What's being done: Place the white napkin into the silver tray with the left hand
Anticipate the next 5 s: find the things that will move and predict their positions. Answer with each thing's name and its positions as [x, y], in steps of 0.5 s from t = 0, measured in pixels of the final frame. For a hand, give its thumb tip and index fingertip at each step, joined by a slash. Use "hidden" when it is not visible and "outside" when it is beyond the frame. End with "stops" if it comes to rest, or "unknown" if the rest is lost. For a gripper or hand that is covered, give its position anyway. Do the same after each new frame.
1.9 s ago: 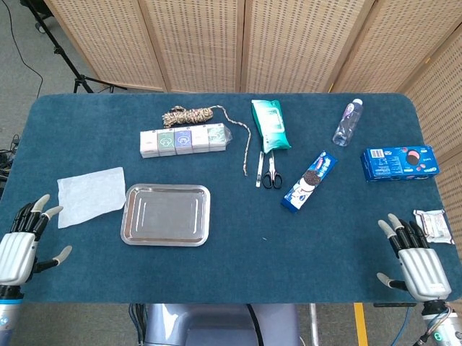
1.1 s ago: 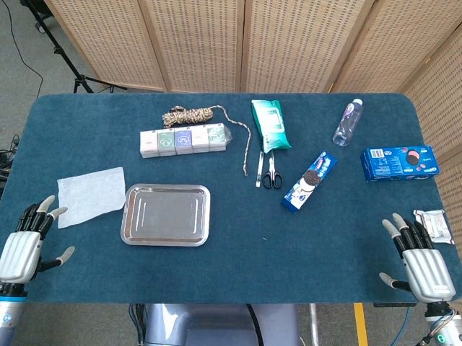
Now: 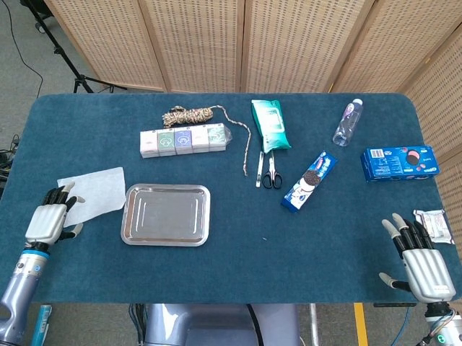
white napkin: [90, 196] [90, 196] [90, 196] [90, 196] [90, 195] [90, 192] [89, 188] [103, 187] [133, 192] [147, 194] [161, 196]
left robot hand: [82, 224]/[84, 201] [95, 222]/[98, 203] [101, 222]/[104, 206] [99, 220]/[102, 207] [96, 215]/[99, 207] [97, 209]/[100, 206] [90, 205]/[92, 203] [102, 200]/[105, 197] [126, 204]/[129, 202] [144, 212]/[147, 210] [161, 216]/[165, 213]
right robot hand: [380, 274]/[383, 221] [381, 274]/[384, 221] [382, 274]/[385, 221] [382, 274]/[386, 221] [382, 274]/[386, 221] [382, 275]/[386, 221] [382, 275]/[386, 221] [381, 275]/[385, 221] [384, 276]/[388, 221] [387, 277]/[393, 223] [390, 277]/[396, 223]

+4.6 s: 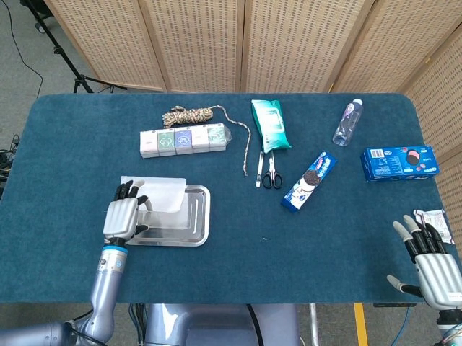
white napkin: [150, 194] [163, 196] [170, 202] [175, 208] [173, 211] [173, 214] stops
left robot hand: [147, 214]/[151, 211] [165, 216]/[168, 213] [172, 223]/[175, 221] [177, 230]/[179, 229] [173, 234]/[174, 232] [175, 240]/[174, 233] [182, 244]/[179, 223] [189, 244]/[185, 214] [190, 244]/[187, 217] [187, 247]/[186, 224] [184, 251]/[183, 228]
right robot hand: [388, 277]/[394, 223] [391, 277]/[397, 223] [391, 277]/[399, 222] [392, 277]/[400, 222] [390, 278]/[397, 223] [389, 277]/[396, 223] [388, 277]/[396, 223] [388, 278]/[397, 224] [391, 280]/[401, 226] [393, 279]/[404, 226] [393, 279]/[405, 226]

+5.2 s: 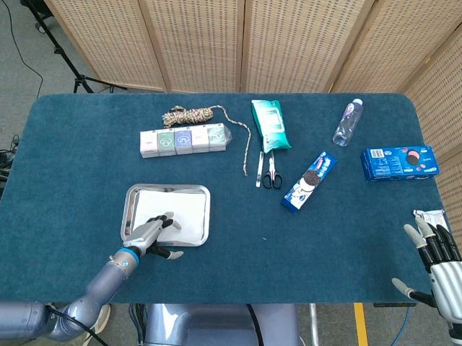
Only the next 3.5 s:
left robot hand: [183, 252]/[180, 229] [182, 252]/[180, 228] [180, 251]/[177, 228] [186, 247]/[183, 222] [177, 235]/[175, 204] [134, 231]/[128, 200] [87, 241]/[77, 209] [84, 244]/[73, 212]
right robot hand: [393, 279]/[405, 226] [392, 279]/[404, 226] [392, 280]/[404, 226] [392, 280]/[404, 226] [391, 280]/[403, 226] [387, 278]/[395, 225] [378, 276]/[382, 223] [371, 277]/[370, 224]

